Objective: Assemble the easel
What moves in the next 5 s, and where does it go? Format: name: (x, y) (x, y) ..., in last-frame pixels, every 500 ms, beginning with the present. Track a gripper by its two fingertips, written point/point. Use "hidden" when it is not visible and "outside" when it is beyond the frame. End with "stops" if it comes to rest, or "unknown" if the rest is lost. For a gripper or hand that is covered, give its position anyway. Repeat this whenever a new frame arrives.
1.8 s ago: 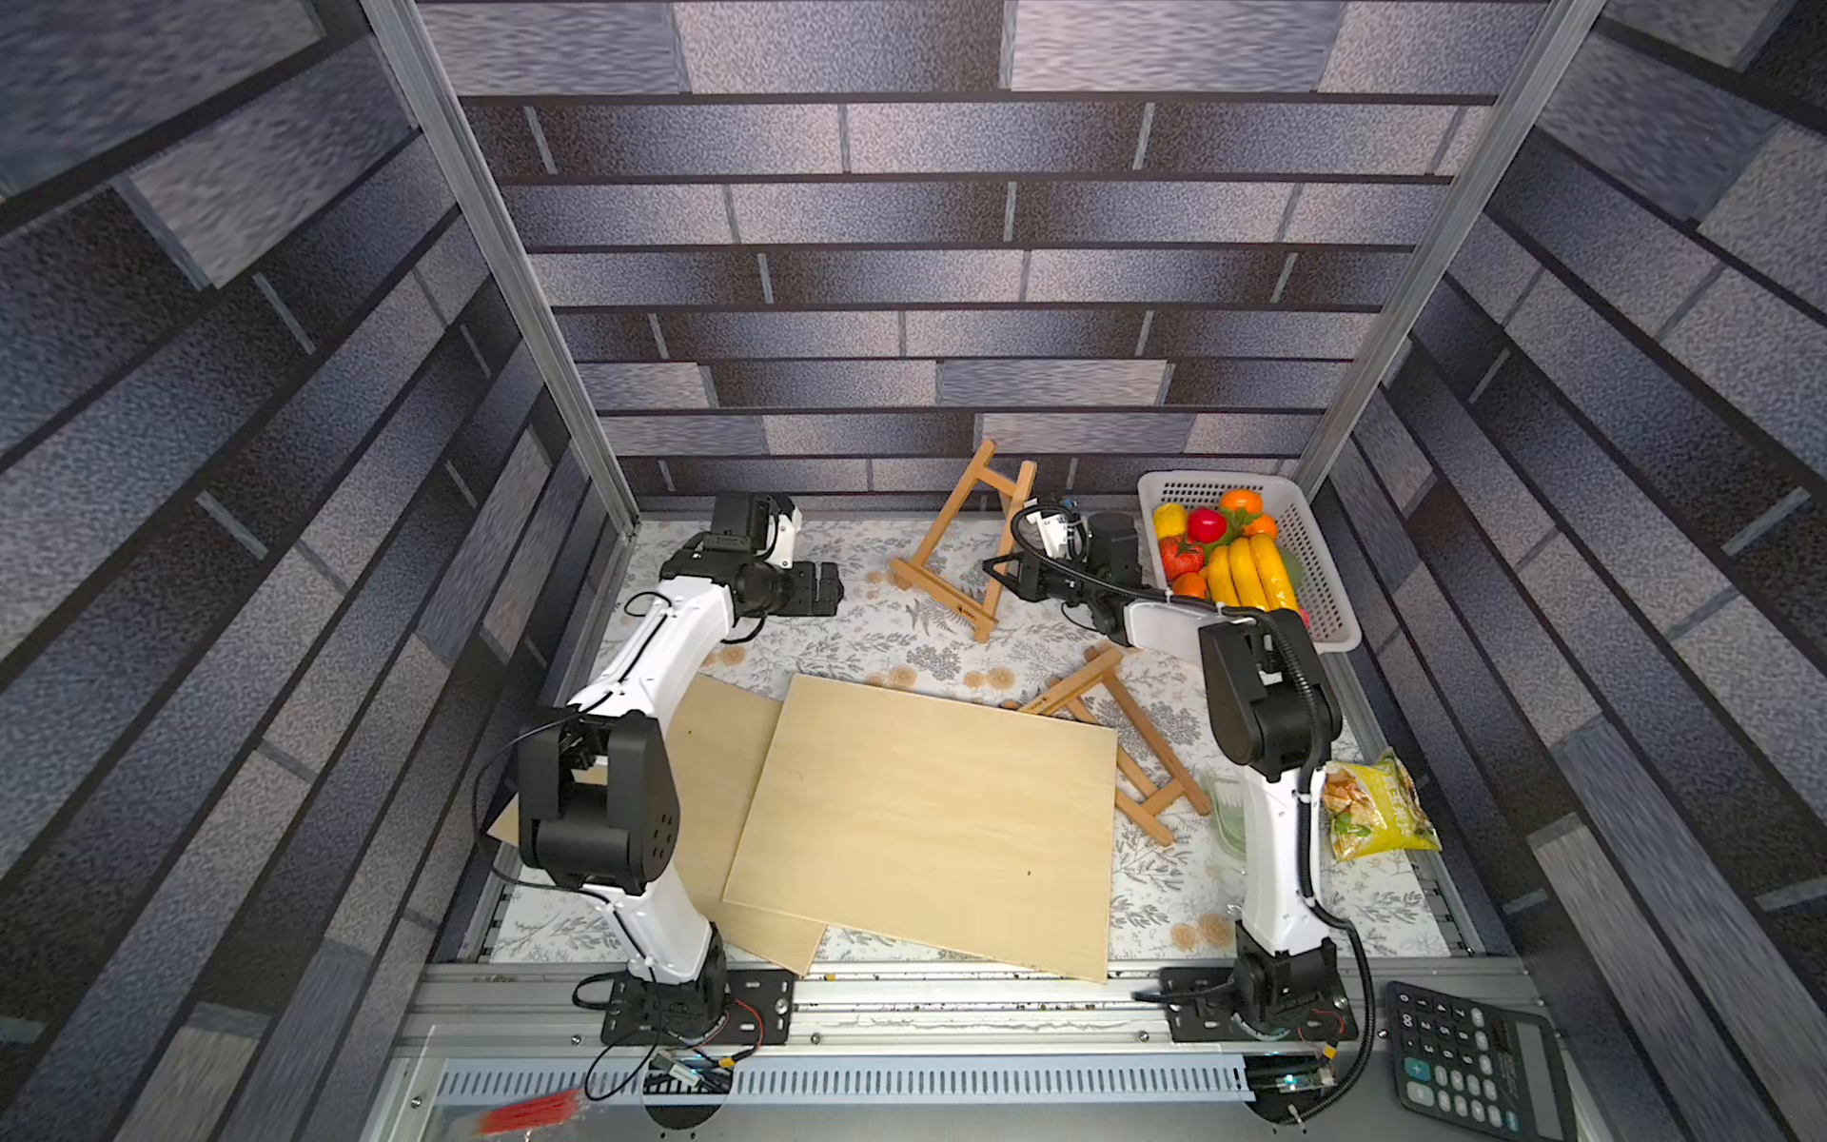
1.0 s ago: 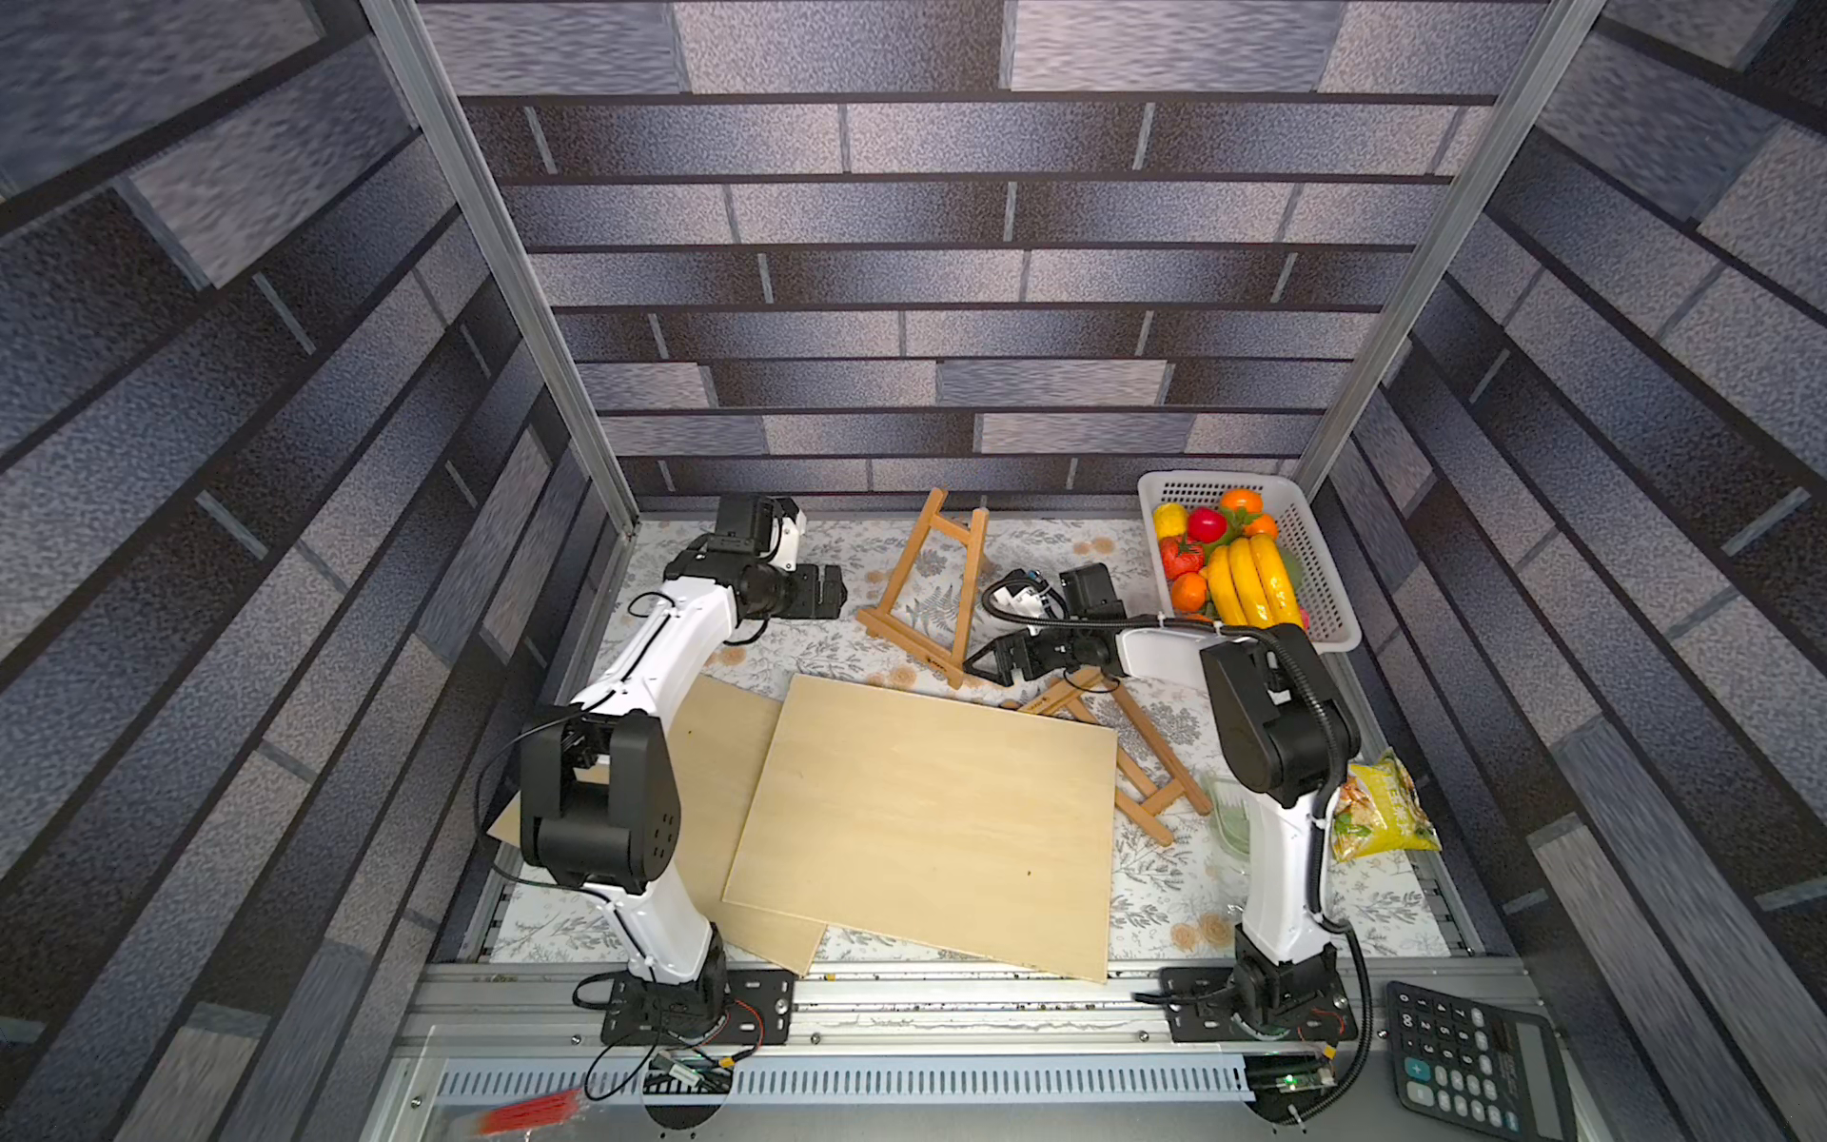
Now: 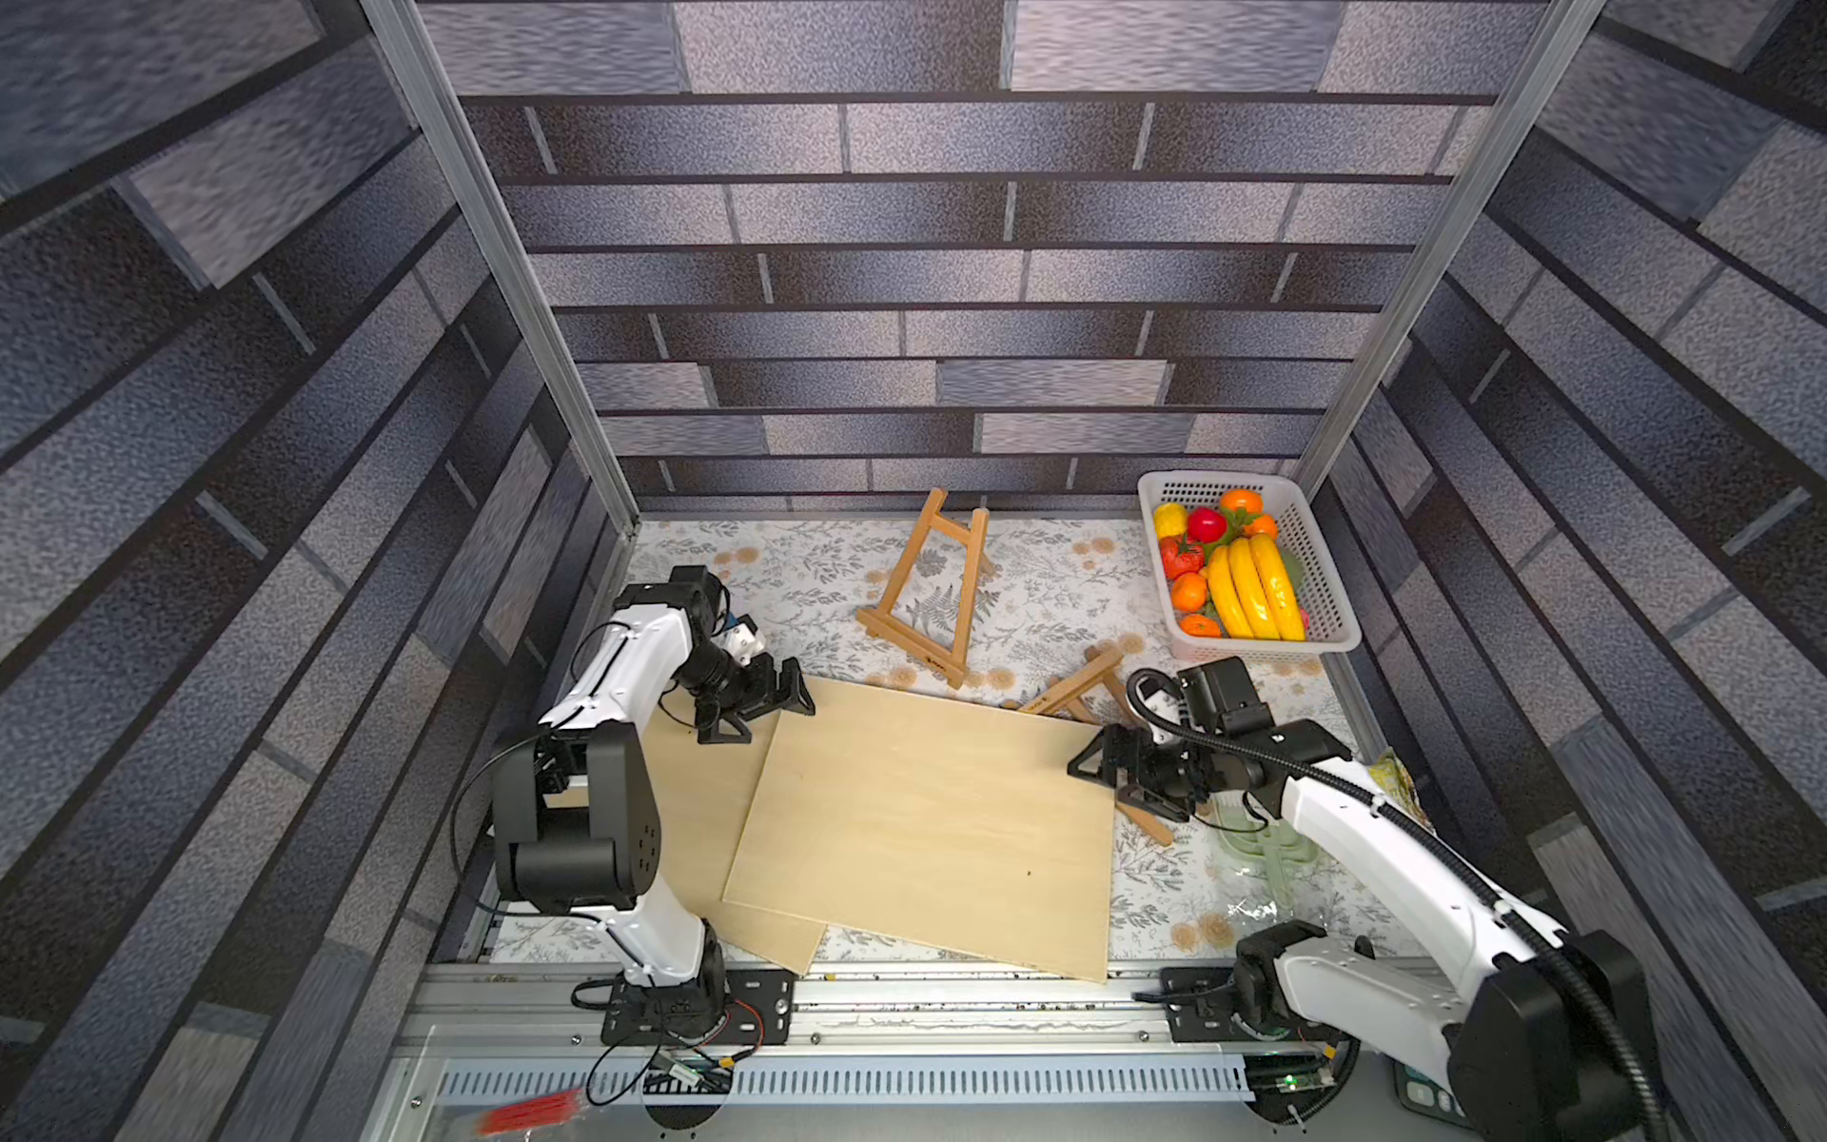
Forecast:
light plywood board: (936, 822) (938, 826) (942, 816) (946, 795) (946, 773) (929, 758) (909, 746) (906, 742) (911, 739) (913, 739) (927, 725)
robot's left gripper: (753, 738)/(813, 713) (769, 760)/(828, 737) (787, 758)/(829, 741) (780, 733)/(817, 717) (789, 718)/(817, 691) (788, 705)/(811, 681) (775, 672)/(801, 667) (771, 669)/(803, 667) (774, 671)/(805, 670) (736, 672)/(770, 653) (683, 592)/(738, 570)
robot's right gripper: (1071, 768)/(1118, 794) (1075, 825)/(1120, 852) (1066, 800)/(1086, 812) (1065, 764)/(1068, 766) (1082, 747)/(1087, 744) (1068, 754)/(1072, 748) (1061, 776)/(1065, 768) (1065, 783)/(1068, 773) (1081, 774)/(1084, 764) stops

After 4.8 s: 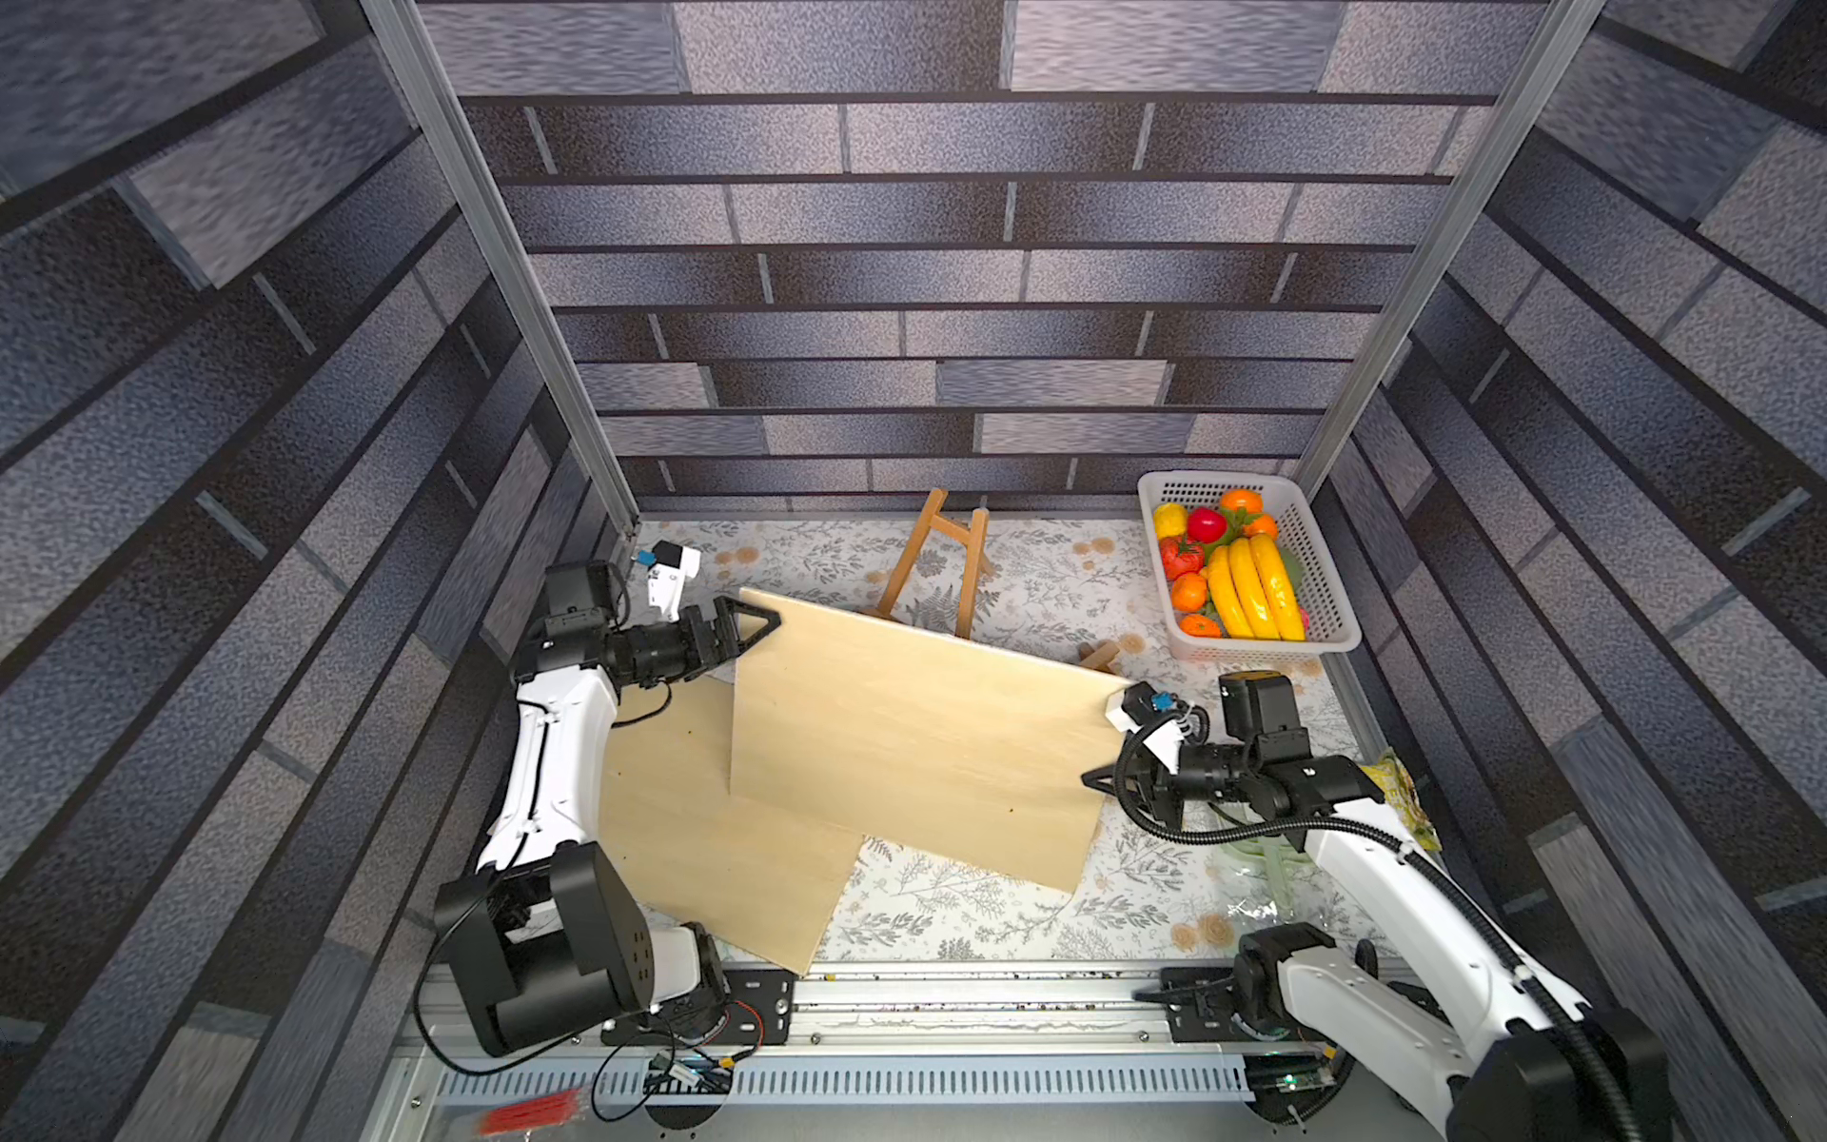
light plywood board: (916, 739) (942, 702) (954, 711) (975, 709) (988, 710) (991, 710) (991, 708) (988, 706) (971, 693) (959, 671) (948, 628)
robot's left gripper: (740, 638)/(776, 619) (675, 498)/(746, 473) (861, 580)/(926, 619) (870, 587)/(904, 661) (918, 610)/(929, 680) (936, 645)/(939, 693) (920, 566)/(932, 633) (948, 588)/(955, 645) (927, 639)/(925, 651) (912, 637)/(911, 645) (887, 571)/(887, 584)
robot's right gripper: (1087, 776)/(1090, 765) (1108, 768)/(1113, 756) (1113, 774)/(1118, 760) (1119, 789)/(1124, 776) (1120, 789)/(1124, 777) (1118, 789)/(1123, 776) (1119, 789)/(1124, 776) (1118, 790)/(1123, 778) (1118, 772)/(1123, 759) (1103, 744)/(1108, 732) (1081, 678)/(1087, 665)

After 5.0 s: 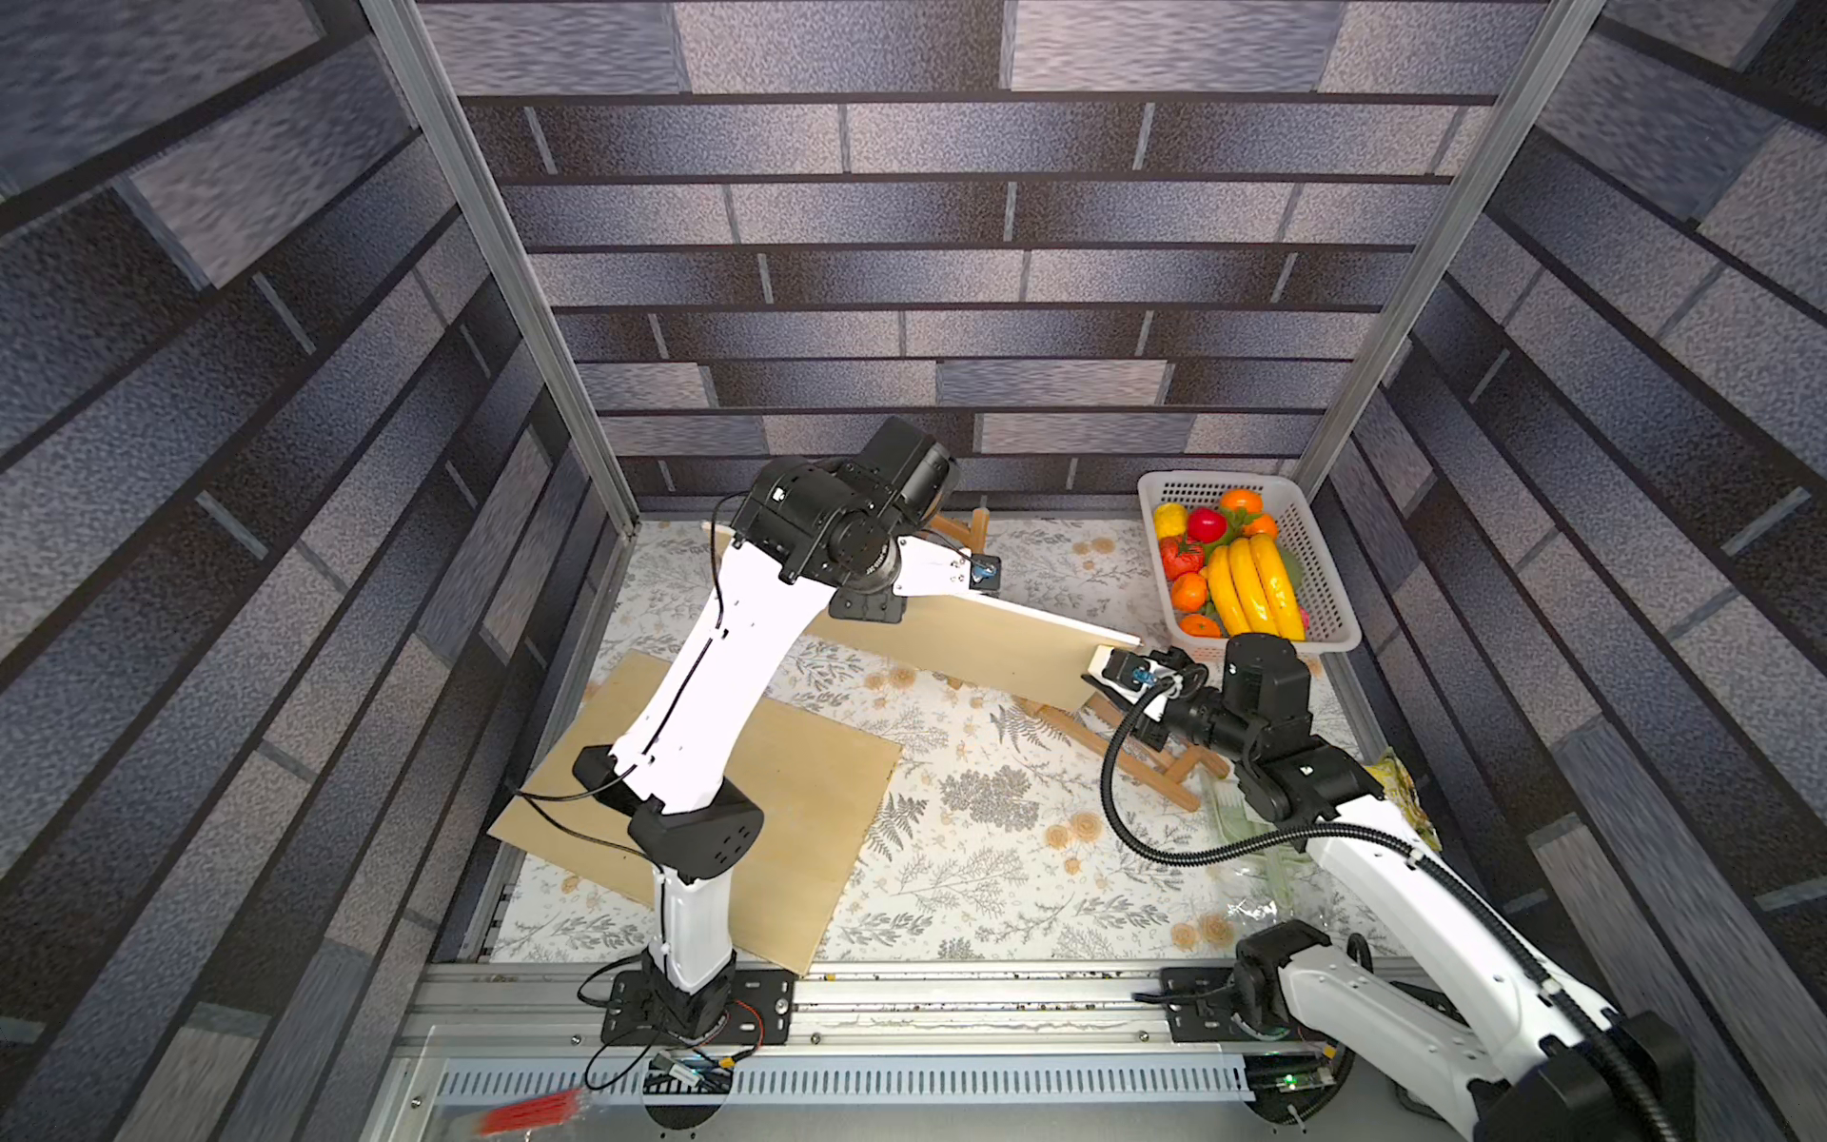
light plywood board: (948, 628) (908, 600) (902, 591) (914, 583) (927, 575) (936, 568) (936, 565) (940, 562) (946, 559) (954, 553) (962, 548)
robot's left gripper: (887, 571)/(887, 584) (871, 546)/(870, 560) (868, 538)/(867, 551) (899, 486)/(903, 522) (919, 430)/(940, 505) (898, 427)/(926, 506) (887, 426)/(921, 505) (852, 396)/(903, 470) (827, 403)/(884, 472) (824, 432)/(880, 500) (823, 443)/(878, 510)
robot's right gripper: (1081, 678)/(1087, 665) (1064, 644)/(1071, 630) (1055, 641)/(1063, 628) (1049, 649)/(1057, 637) (1039, 651)/(1046, 642) (1036, 644)/(1042, 636) (1041, 644)/(1047, 636) (1048, 640)/(1054, 633) (1049, 636)/(1054, 629) (1057, 627)/(1063, 620) (1056, 652)/(1070, 635)

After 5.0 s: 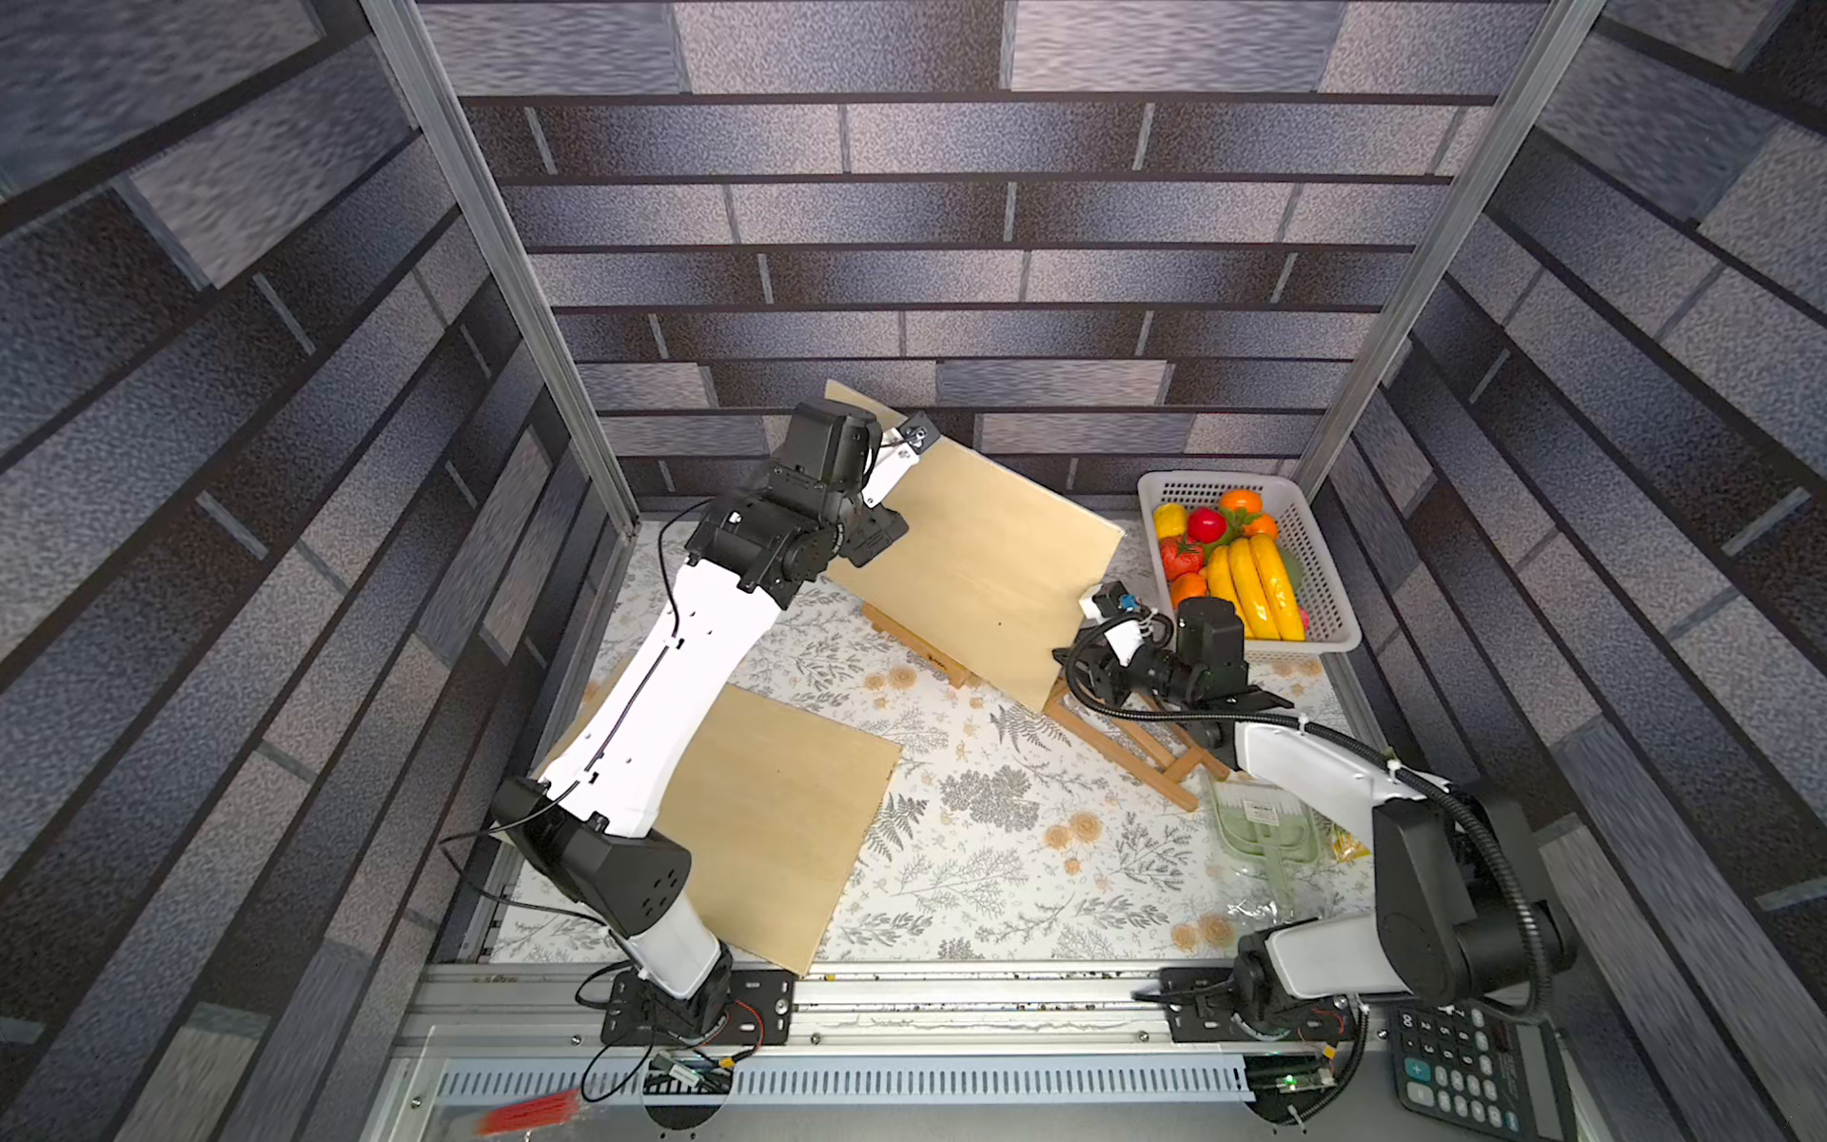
small wooden easel: (1125, 722) (1125, 722) (1125, 722) (1125, 722) (1125, 722) (1125, 722) (1125, 722) (1151, 724) (1241, 713) (1222, 711) (1170, 711)
robot's left gripper: (823, 443)/(878, 510) (822, 450)/(877, 516) (819, 464)/(875, 528) (795, 507)/(875, 538) (837, 564)/(917, 574) (830, 585)/(911, 591) (815, 594)/(895, 599) (812, 598)/(892, 603) (883, 581)/(957, 615) (1002, 579)/(1051, 660) (1017, 518)/(1068, 615)
robot's right gripper: (1056, 652)/(1070, 635) (1057, 672)/(1082, 646) (1079, 677)/(1120, 643) (1159, 647)/(1224, 679) (1176, 741)/(1238, 791) (1167, 745)/(1215, 786) (1170, 756)/(1211, 792) (1208, 766)/(1217, 773) (1340, 742)/(1355, 750) (1338, 760)/(1354, 769) (1274, 754)/(1288, 761)

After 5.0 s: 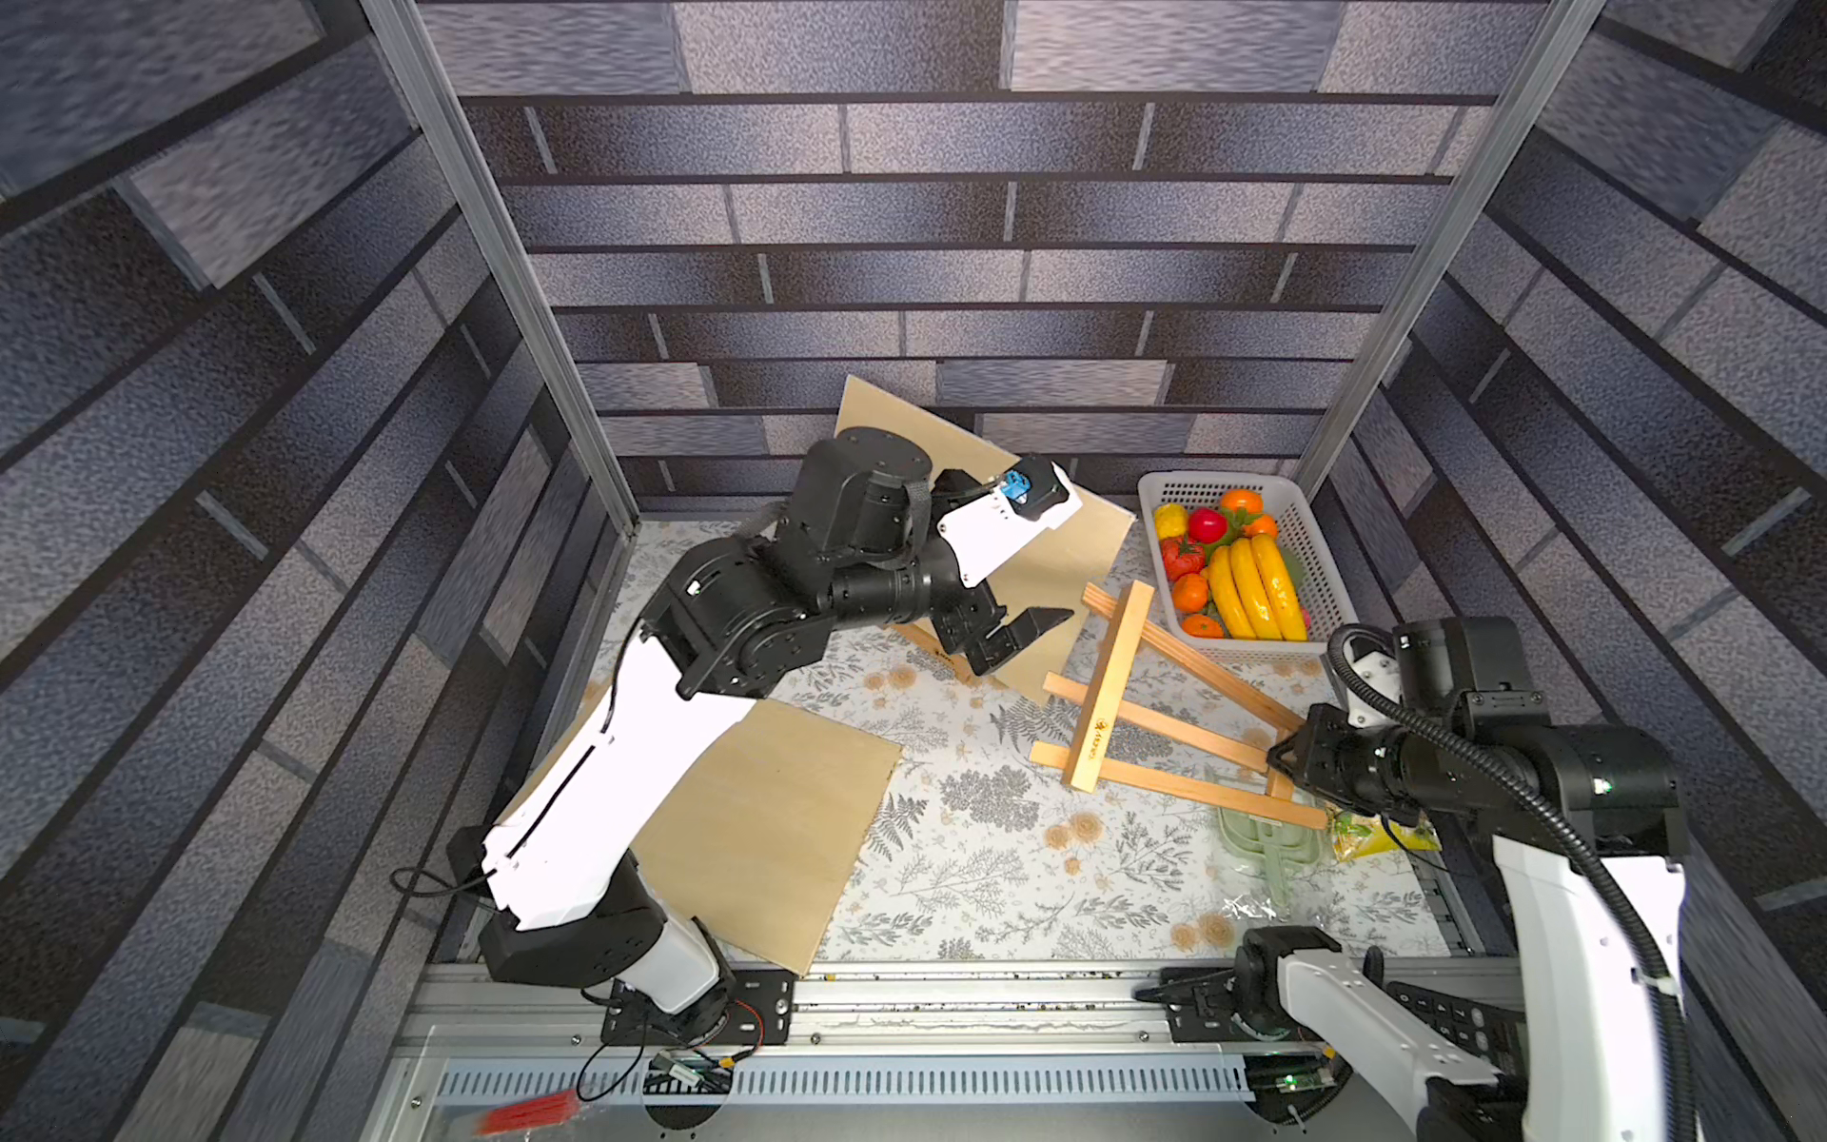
small wooden easel: (1170, 711) (1053, 697) (984, 623) (963, 616) (948, 631) (911, 633) (870, 632) (828, 631) (805, 629) (788, 627) (772, 625)
robot's left gripper: (1017, 518)/(1068, 615) (1027, 547)/(1069, 676) (965, 644)/(1000, 729) (809, 616)/(885, 625) (802, 684)/(865, 676) (805, 713)/(867, 697) (815, 705)/(829, 699) (770, 717)/(781, 704) (779, 652)/(781, 636) (784, 658)/(785, 643) (769, 710)/(769, 696)
robot's right gripper: (1274, 754)/(1288, 761) (1139, 684)/(1152, 685) (1062, 620)/(1074, 619) (1053, 593)/(1067, 591) (1020, 595)/(1033, 592) (992, 612)/(1005, 608) (962, 631)/(991, 620) (1015, 612)/(1087, 600) (862, 653)/(871, 661) (782, 606)/(790, 615) (791, 595)/(803, 606)

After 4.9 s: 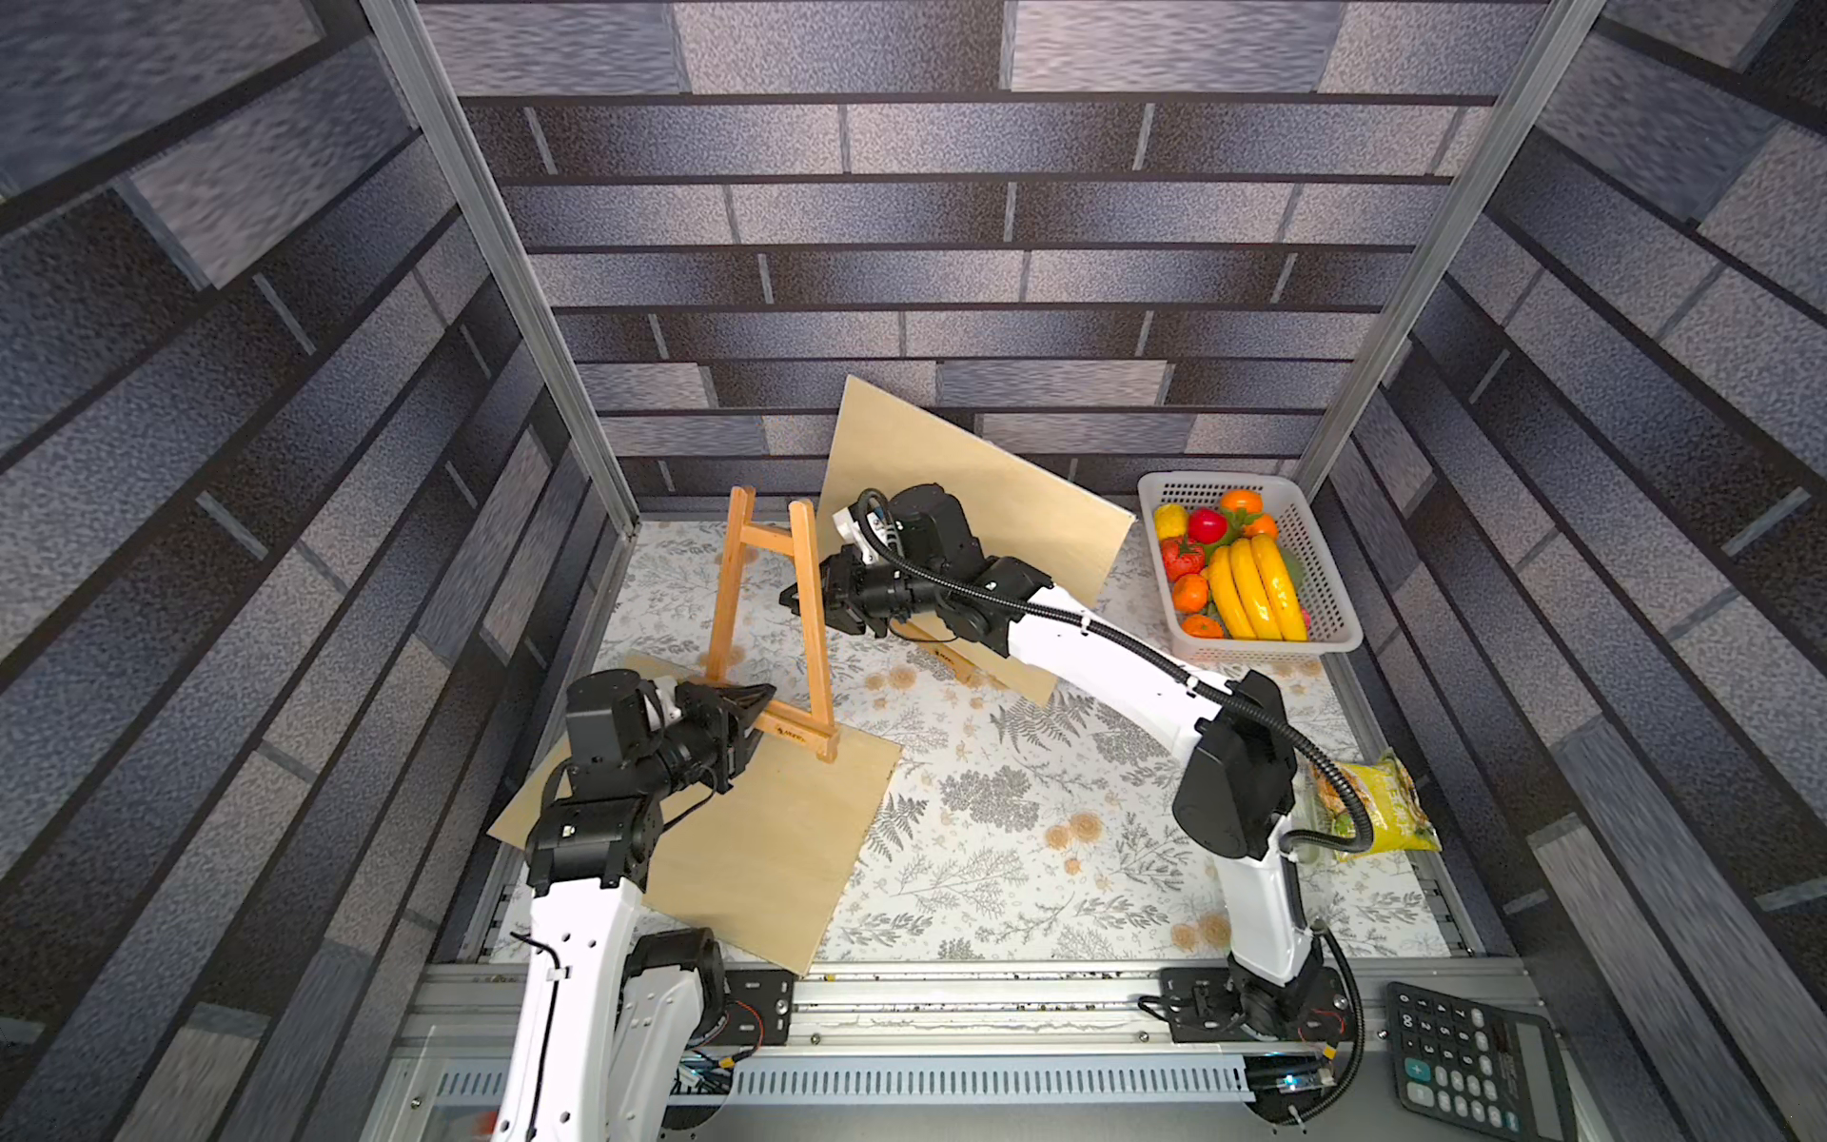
small wooden easel: (774, 625) (766, 624) (766, 623) (778, 637) (757, 636) (755, 599) stops
robot's left gripper: (774, 705)/(774, 690) (762, 718)/(761, 704) (756, 693)/(757, 680) (788, 720)/(791, 708) (752, 701)/(752, 689) (749, 650)/(750, 639) (748, 653)/(749, 626) (713, 664)/(721, 612) (601, 729)/(650, 671) (584, 746)/(636, 694) (569, 757)/(618, 699)
robot's right gripper: (785, 593)/(796, 602) (800, 606)/(818, 619) (871, 671)/(894, 680) (890, 710)/(936, 717) (837, 646)/(879, 649) (825, 657)/(866, 658) (830, 668)/(873, 667) (840, 679)/(891, 678) (896, 724)/(955, 727) (872, 746)/(935, 745) (868, 771)/(931, 782)

